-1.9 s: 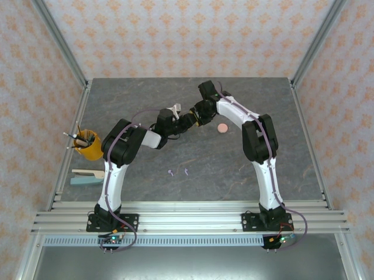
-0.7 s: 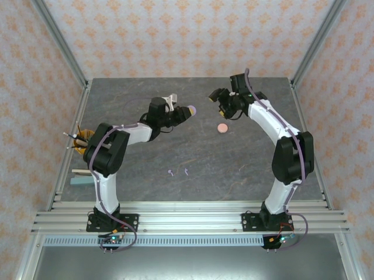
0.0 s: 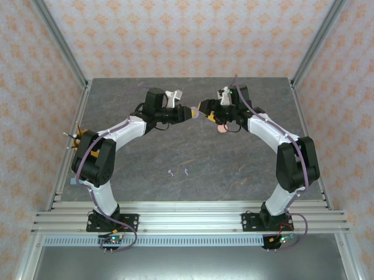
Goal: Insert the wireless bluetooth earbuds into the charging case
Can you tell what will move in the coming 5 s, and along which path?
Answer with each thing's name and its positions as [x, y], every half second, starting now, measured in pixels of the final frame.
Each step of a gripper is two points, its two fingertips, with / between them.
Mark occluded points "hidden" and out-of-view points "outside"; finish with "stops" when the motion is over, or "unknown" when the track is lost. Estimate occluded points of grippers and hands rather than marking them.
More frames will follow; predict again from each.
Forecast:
purple charging case: [195, 113] [194, 110] [195, 108] [196, 107] [197, 107] [198, 106] [199, 106] [200, 106] [203, 106] [196, 108] [194, 108]
robot's left gripper: [193, 115]/[194, 115] [192, 114]/[194, 114] [193, 110]/[194, 109] [194, 109]/[196, 109] [196, 109]/[197, 108] [197, 109]/[199, 108] [199, 110]/[200, 109] [198, 110]/[201, 109] [189, 102]/[198, 101] [183, 112]/[193, 110] [187, 109]/[193, 107]
robot's right gripper: [198, 110]/[206, 116] [198, 111]/[205, 117] [204, 114]/[211, 120] [205, 108]/[209, 112] [202, 108]/[205, 112] [201, 109]/[204, 112] [202, 110]/[204, 111] [203, 111]/[204, 111] [207, 110]/[207, 110] [202, 109]/[202, 109] [199, 108]/[199, 108]

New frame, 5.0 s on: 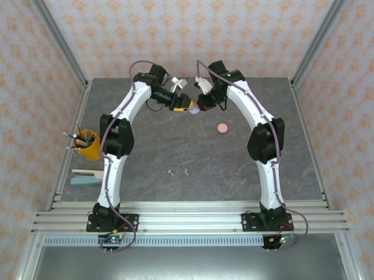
purple charging case: [194, 108] [192, 109] [191, 109] [191, 109] [189, 111] hidden hidden hidden [164, 99] [159, 97] [158, 96]
robot's left gripper: [187, 109]/[193, 108] [189, 111]/[193, 109] [189, 113]/[192, 111] [190, 113]/[192, 112] [190, 114]/[191, 113] [182, 113]/[184, 112] [165, 98]/[169, 99] [164, 91]/[168, 91] [165, 101]/[169, 101] [161, 99]/[165, 101] [161, 98]/[165, 100]
robot's right gripper: [199, 108]/[199, 108] [197, 109]/[197, 109] [194, 109]/[194, 109] [194, 109]/[194, 109] [193, 106]/[199, 104] [206, 120]/[215, 120] [201, 140]/[211, 141] [189, 156]/[198, 156] [187, 161]/[195, 162] [185, 167]/[193, 167] [185, 170]/[192, 170]

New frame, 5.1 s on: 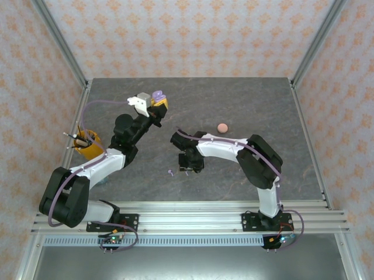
purple charging case: [158, 96] [159, 96] [159, 96] [160, 97] [162, 99] [168, 99] [175, 94] [182, 85] [185, 78] stops
purple earbud: [186, 171] [186, 171] [186, 171] hidden hidden hidden hidden [193, 79] hidden hidden hidden
robot's left gripper: [161, 98]/[165, 100] [162, 98]/[165, 99] [162, 98]/[166, 100] [163, 100]/[167, 101] [164, 102]/[168, 103] [170, 102]/[173, 105] [179, 99]/[182, 102] [188, 86]/[191, 89] [188, 80]/[191, 83] stops
robot's right gripper: [185, 170]/[192, 170] [184, 172]/[189, 171] [186, 171]/[188, 171] [189, 170]/[191, 169] [197, 158]/[200, 158] [204, 129]/[207, 130] [208, 85]/[211, 85] [199, 74]/[202, 74] [191, 74]/[194, 74] [189, 74]/[191, 74] [189, 78]/[191, 78]

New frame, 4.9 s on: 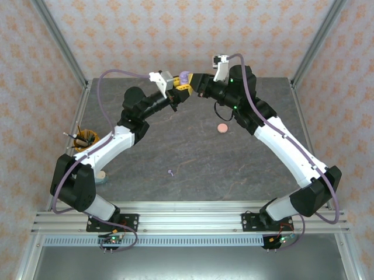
purple charging case: [185, 78] [186, 79] [187, 79] [187, 89] [187, 93] [187, 94] [188, 94] [188, 95] [189, 96] [190, 97] [187, 99]
purple earbud: hidden [189, 80] [190, 80] [189, 90] [189, 94] hidden hidden hidden hidden hidden hidden
robot's left gripper: [189, 80]/[192, 83] [190, 80]/[193, 84] [190, 80]/[193, 84] [190, 91]/[192, 95] [189, 96]/[192, 99] [191, 97]/[194, 100] [191, 97]/[194, 100] stops
robot's right gripper: [189, 77]/[192, 77] [189, 82]/[192, 82] [190, 82]/[196, 82] [203, 89]/[210, 91] [195, 93]/[201, 96] [190, 94]/[196, 96] [190, 93]/[195, 95] [192, 93]/[195, 94] [194, 94]/[195, 95] [203, 94]/[204, 94] [209, 94]/[211, 94]

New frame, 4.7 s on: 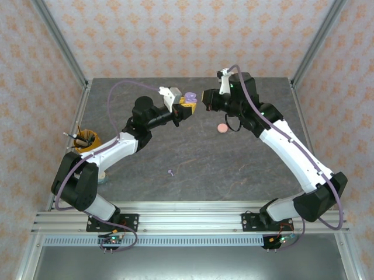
purple charging case: [191, 98] [185, 100] [180, 102] [175, 103] [154, 96] [133, 89] [132, 90] [131, 90] [131, 91] [138, 94] [145, 98]
robot's left gripper: [193, 101]/[195, 104] [190, 102]/[193, 105] [186, 101]/[189, 103] [177, 105]/[180, 107] [148, 93]/[152, 94] [134, 91]/[138, 91] [131, 91]/[135, 92] [131, 93]/[135, 93] [132, 93]/[136, 93] [136, 94]/[140, 95] [146, 99]/[149, 100]
robot's right gripper: [204, 95]/[205, 95] [215, 104]/[217, 104] [227, 93]/[236, 98] [208, 115]/[216, 118] [177, 156]/[186, 154] [167, 172]/[175, 168] [168, 175]/[175, 170] [168, 174]/[174, 171] [171, 172]/[173, 171] [184, 164]/[186, 164] [191, 151]/[192, 151]

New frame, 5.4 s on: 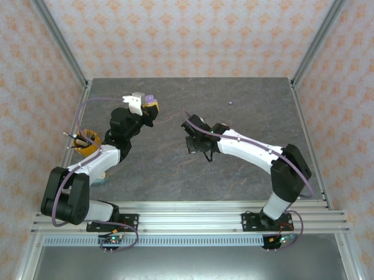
robot's right gripper: [195, 144]/[196, 144] [199, 162]/[200, 162] [196, 163]/[200, 162] [195, 163]/[201, 161] [196, 161]/[201, 160] [197, 161]/[202, 160] [197, 161]/[202, 161] [196, 161]/[198, 161] [195, 163]/[199, 161] [191, 157]/[201, 157] [192, 160]/[201, 160]

